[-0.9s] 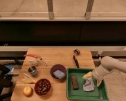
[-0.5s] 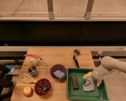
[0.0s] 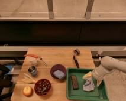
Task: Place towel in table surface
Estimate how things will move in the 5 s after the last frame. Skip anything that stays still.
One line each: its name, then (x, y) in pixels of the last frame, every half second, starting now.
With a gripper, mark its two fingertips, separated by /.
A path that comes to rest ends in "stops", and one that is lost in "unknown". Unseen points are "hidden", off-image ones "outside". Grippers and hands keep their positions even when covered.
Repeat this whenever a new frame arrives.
small gray towel: (89, 85) (89, 85) (89, 85) (89, 85) (89, 85) (88, 84) (88, 79) (81, 71) (75, 63) (66, 57) (60, 55)
robot's right gripper: (85, 78)/(98, 85) (85, 78)/(98, 85) (85, 78)/(98, 85) (85, 79)/(98, 86) (85, 83)/(98, 89) (88, 85)/(94, 87) (92, 79)/(93, 80) (89, 66)/(90, 67) (80, 59)/(80, 59) (67, 56)/(68, 56) (62, 54)/(63, 54)

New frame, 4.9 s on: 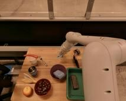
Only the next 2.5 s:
robot's right gripper: (62, 54)/(63, 55) (62, 54)/(63, 54) (61, 54)/(63, 54) (62, 54)/(62, 54) (59, 53)/(65, 55) (57, 52)/(68, 55)

